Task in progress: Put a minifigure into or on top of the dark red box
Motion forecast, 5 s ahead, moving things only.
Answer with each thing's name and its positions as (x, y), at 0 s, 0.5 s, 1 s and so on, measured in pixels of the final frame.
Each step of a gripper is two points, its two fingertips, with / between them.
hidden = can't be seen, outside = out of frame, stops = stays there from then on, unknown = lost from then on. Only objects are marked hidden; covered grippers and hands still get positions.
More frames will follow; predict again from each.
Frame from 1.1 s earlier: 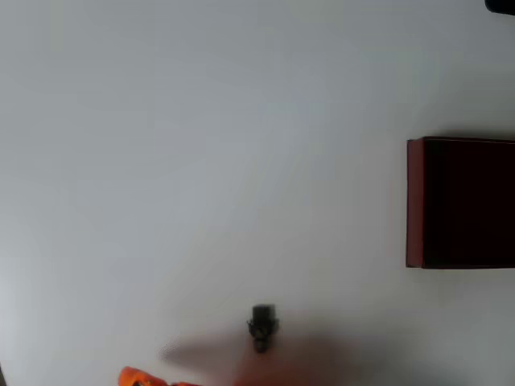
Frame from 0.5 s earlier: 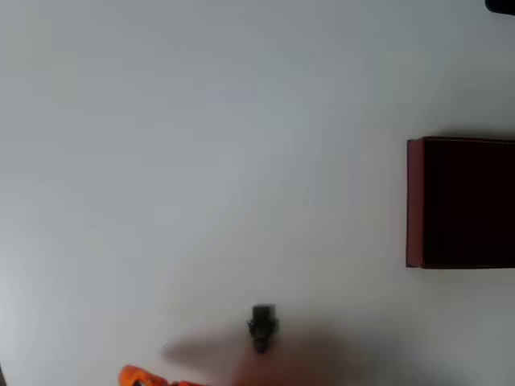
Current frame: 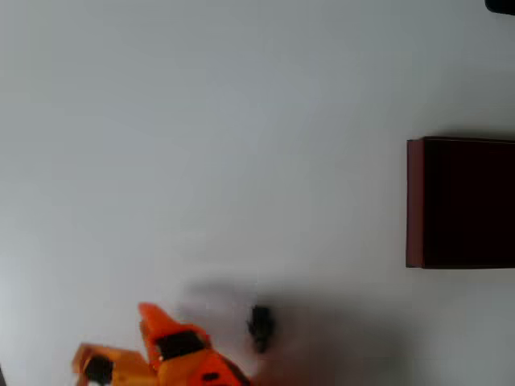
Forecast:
dark minifigure: (262, 328) (262, 328) (262, 328) hidden hidden hidden hidden hidden hidden hidden (473, 203)
orange gripper: (141, 304)/(143, 314) (244, 293)/(239, 299) (254, 311)/(233, 315) (277, 317)/(243, 321) (281, 324)/(250, 328) (275, 327)/(252, 329) (274, 327)/(255, 329) (280, 323)/(262, 325) (411, 270)/(393, 271) (496, 223)/(468, 227) (454, 210)/(433, 221)

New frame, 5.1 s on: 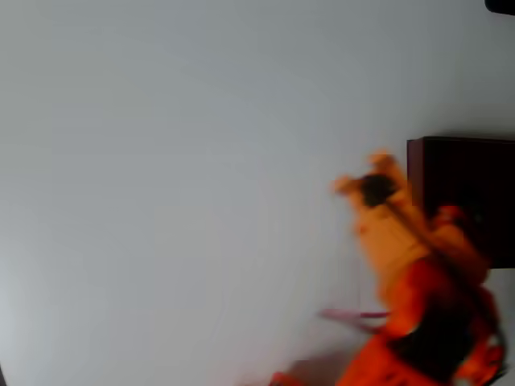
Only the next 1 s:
orange gripper: (443, 208)/(423, 221) (182, 309)/(177, 318) (126, 343)/(121, 352)

